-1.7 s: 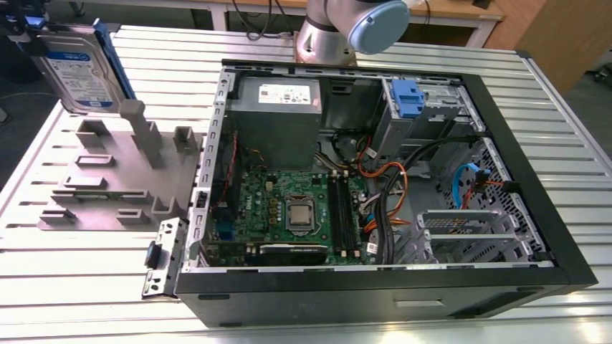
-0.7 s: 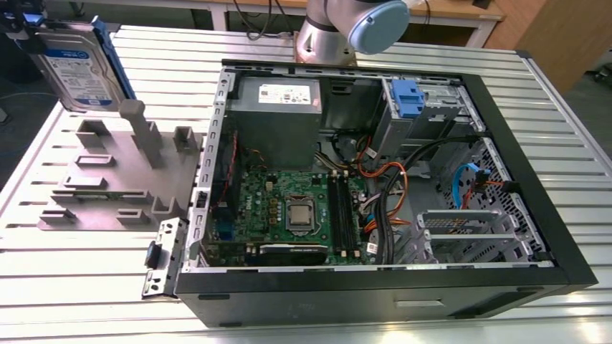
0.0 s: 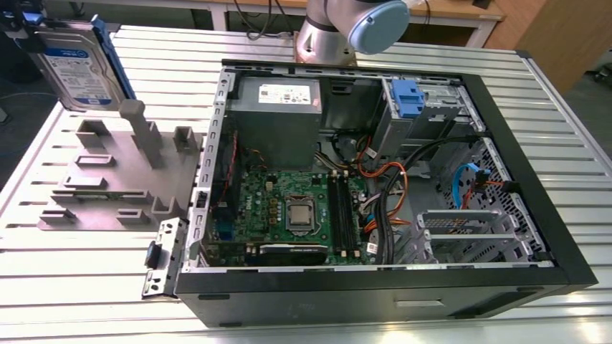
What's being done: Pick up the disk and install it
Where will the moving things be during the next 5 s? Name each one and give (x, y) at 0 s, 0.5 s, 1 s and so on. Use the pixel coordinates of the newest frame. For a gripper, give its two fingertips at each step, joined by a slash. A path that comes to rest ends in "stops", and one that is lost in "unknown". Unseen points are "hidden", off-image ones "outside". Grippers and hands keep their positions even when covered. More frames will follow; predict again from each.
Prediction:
gripper: (49, 39)/(39, 51) (48, 39)/(39, 50) (48, 38)/(38, 49) (47, 37)/(37, 48) (47, 36)/(37, 47) (46, 34)/(36, 45) (45, 33)/(35, 44) (44, 31)/(34, 42) stops

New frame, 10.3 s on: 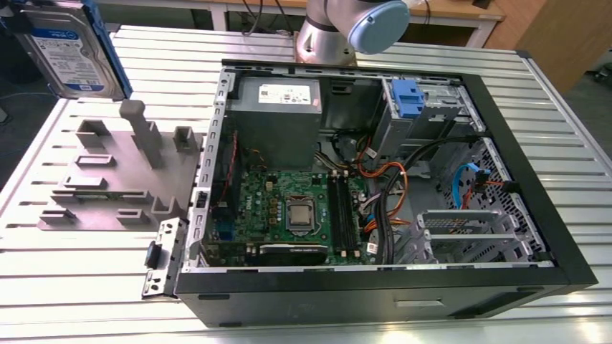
hard disk in blue caddy: (72, 50) (70, 47) (68, 44) (67, 42) (65, 39) (63, 36) (62, 34) (60, 32) (60, 29) stops
gripper: (37, 20)/(26, 31) (36, 18)/(25, 29) (33, 14)/(22, 24) (31, 10)/(20, 21) (29, 6)/(17, 17) (27, 3)/(15, 14) (25, 0)/(13, 11) outside/(12, 9) outside/(10, 6) stops

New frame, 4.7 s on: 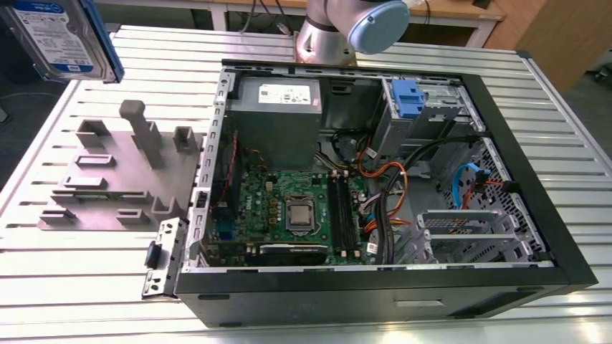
hard disk in blue caddy: (58, 27) (57, 25) (57, 23) (56, 21) (55, 19) (54, 18) (53, 16) (52, 14) (51, 13) stops
gripper: outside/(8, 4) outside/(7, 1) outside outside outside outside outside outside outside outside outside

